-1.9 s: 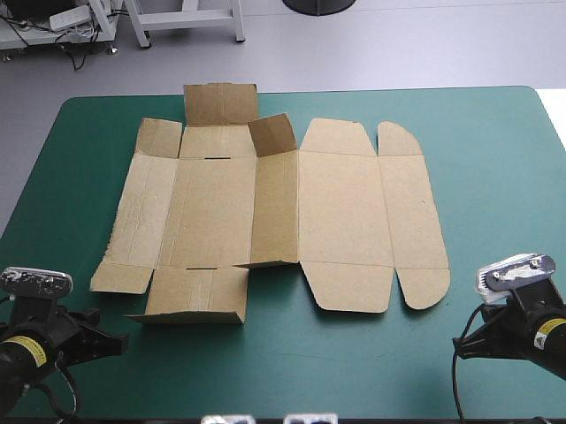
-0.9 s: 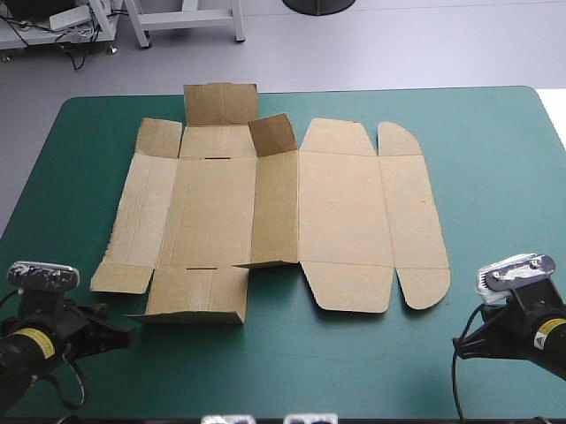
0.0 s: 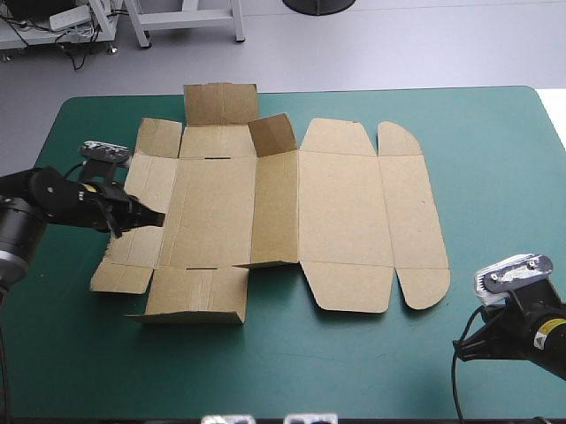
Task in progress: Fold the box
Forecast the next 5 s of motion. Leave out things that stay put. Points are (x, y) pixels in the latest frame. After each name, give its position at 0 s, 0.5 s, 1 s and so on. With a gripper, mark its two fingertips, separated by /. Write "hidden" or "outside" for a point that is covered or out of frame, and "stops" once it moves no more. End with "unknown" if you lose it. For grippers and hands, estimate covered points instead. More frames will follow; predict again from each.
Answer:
brown cardboard box: (272, 208) (272, 208) (272, 208) (272, 208) (275, 208) (278, 208) (296, 212) (315, 216) (290, 245) (281, 271) (303, 282)
left gripper: (139, 205)/(141, 211) (127, 212)/(121, 221) (115, 218)/(100, 231) (117, 227)/(96, 240) (152, 224)/(136, 237) (169, 225)/(164, 229) (178, 202)/(174, 204) (187, 178)/(183, 177) (202, 162)/(200, 158) (222, 163)/(222, 157) (245, 177)/(245, 171)
right gripper: (483, 314)/(491, 309) (480, 314)/(488, 310) (477, 315)/(485, 310) (476, 315)/(484, 311) (474, 315)/(482, 311) (473, 315)/(481, 311) (465, 301)/(473, 296) (457, 287)/(465, 281) (458, 249)/(466, 243) (469, 218)/(477, 211) (488, 204)/(495, 195)

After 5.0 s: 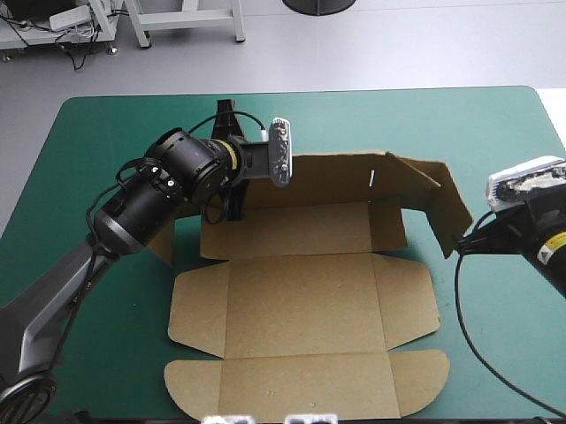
brown cardboard box: (304, 283) (302, 290) (289, 285) (284, 284) (280, 280) (275, 278) (269, 278) stops
left gripper: (246, 178)/(246, 172) (244, 193)/(244, 188) (237, 185)/(237, 180) (239, 184)/(239, 178) (235, 182)/(235, 177) (230, 181)/(230, 176) stops
right gripper: (489, 203)/(496, 194) (463, 157)/(469, 150) (437, 132)/(441, 125) (424, 116)/(427, 111) (400, 143)/(404, 139) (384, 159)/(388, 157) (381, 170)/(385, 168) (373, 202)/(376, 196) (370, 207)/(371, 201) (367, 224)/(370, 217) (357, 232)/(364, 221)

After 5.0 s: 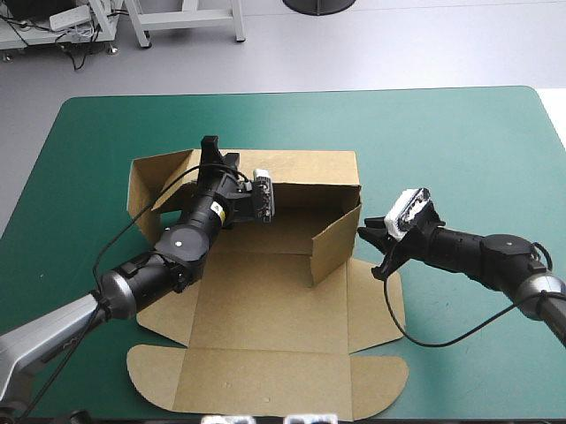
brown cardboard box: (266, 281) (267, 281) (265, 281) (266, 282) (268, 283) (268, 284) (270, 286) (271, 285) (328, 293) (353, 288) (369, 268)
left gripper: (228, 182)/(228, 177) (229, 182)/(229, 177) (224, 183)/(224, 178) (225, 187)/(224, 182) (226, 192)/(224, 184) (234, 215)/(226, 181) (264, 242)/(247, 197) (249, 212)/(225, 174) (168, 176)/(159, 153) (119, 149)/(109, 138) (123, 145)/(111, 134)
right gripper: (357, 231)/(364, 221) (340, 240)/(362, 214) (328, 228)/(359, 200) (326, 213)/(357, 192) (335, 205)/(352, 193) (337, 202)/(346, 194) (336, 202)/(345, 194) (350, 204)/(358, 197) (395, 206)/(402, 199) (423, 197)/(431, 192) (405, 159)/(415, 156)

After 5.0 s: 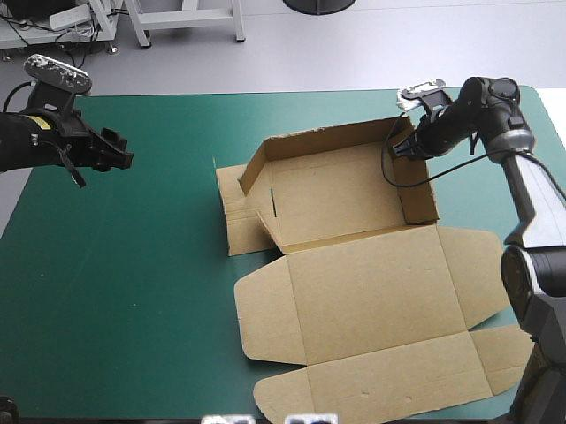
brown cardboard box: (370, 267) (365, 267) (364, 267) (361, 261) (339, 217) (387, 172) (375, 171) (364, 168) (348, 169) (331, 173) (321, 173)
left gripper: (124, 145)/(111, 133) (126, 150)/(113, 138) (126, 152)/(113, 139) (132, 152)/(120, 140) (135, 159)/(123, 147) (99, 145)/(94, 137) (123, 129)/(122, 123) (169, 108)/(168, 100) (207, 115)/(206, 109) (211, 112)/(210, 105) (213, 108)/(212, 99)
right gripper: (404, 156)/(414, 154) (389, 164)/(420, 155) (392, 170)/(426, 159) (388, 179)/(408, 172) (396, 116)/(406, 111) (481, 66)/(489, 61) (464, 55)/(473, 50) (455, 53)/(464, 48) (433, 59)/(442, 54) (401, 71)/(410, 65) (373, 77)/(382, 71)

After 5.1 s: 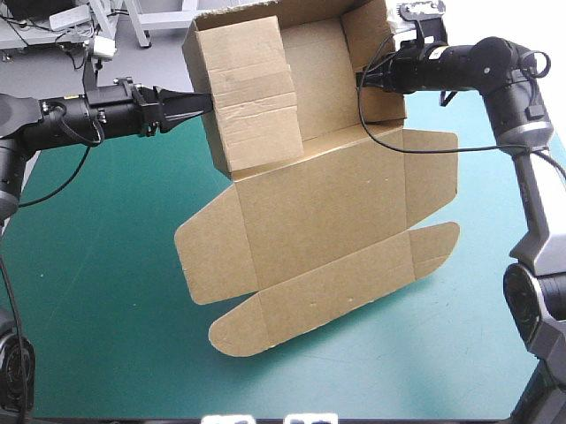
brown cardboard box: (318, 173) (303, 170) (304, 169) (301, 172) (302, 189) (309, 218) (315, 254) (302, 269) (305, 273) (307, 273) (313, 269)
left gripper: (213, 107)/(212, 98) (213, 116)/(212, 107) (231, 125)/(229, 117) (237, 114)/(228, 106) (225, 125)/(207, 124) (229, 148)/(209, 148) (243, 173)/(228, 173) (239, 182)/(227, 181) (237, 189)/(222, 187) (245, 204)/(205, 193) (250, 187)/(209, 176)
right gripper: (368, 78)/(377, 72) (352, 83)/(361, 78) (348, 89)/(357, 84) (348, 92)/(356, 87) (349, 106)/(358, 101) (356, 131)/(366, 127) (362, 162)/(372, 159) (358, 182)/(369, 180) (353, 189)/(371, 184) (338, 200)/(382, 188) (356, 194)/(394, 180)

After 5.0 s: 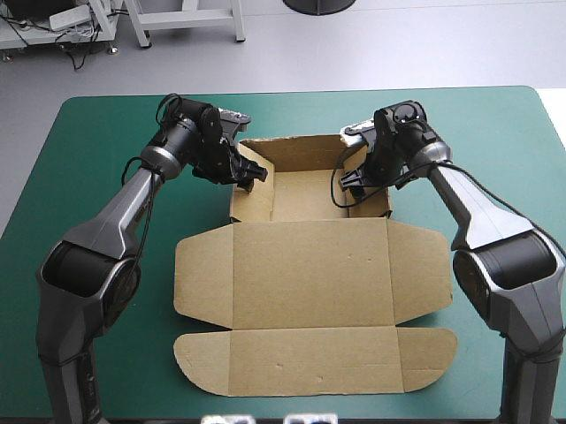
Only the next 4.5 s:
brown cardboard box: (313, 269) (313, 269) (313, 269) (313, 269) (313, 269) (336, 266) (363, 263) (402, 255) (475, 232) (482, 225)
left gripper: (250, 187)/(210, 177) (243, 175)/(201, 165) (189, 122)/(153, 115) (89, 114)/(41, 117) (62, 220)/(15, 221) (61, 249)/(14, 249) (61, 257)/(14, 257) (62, 264)/(15, 264) stops
right gripper: (356, 194)/(394, 180) (358, 177)/(397, 163) (360, 133)/(392, 116) (378, 119)/(404, 98) (380, 138)/(410, 118) (392, 151)/(417, 136) (408, 162)/(424, 153) (445, 171)/(455, 167) (550, 173)/(562, 173) outside

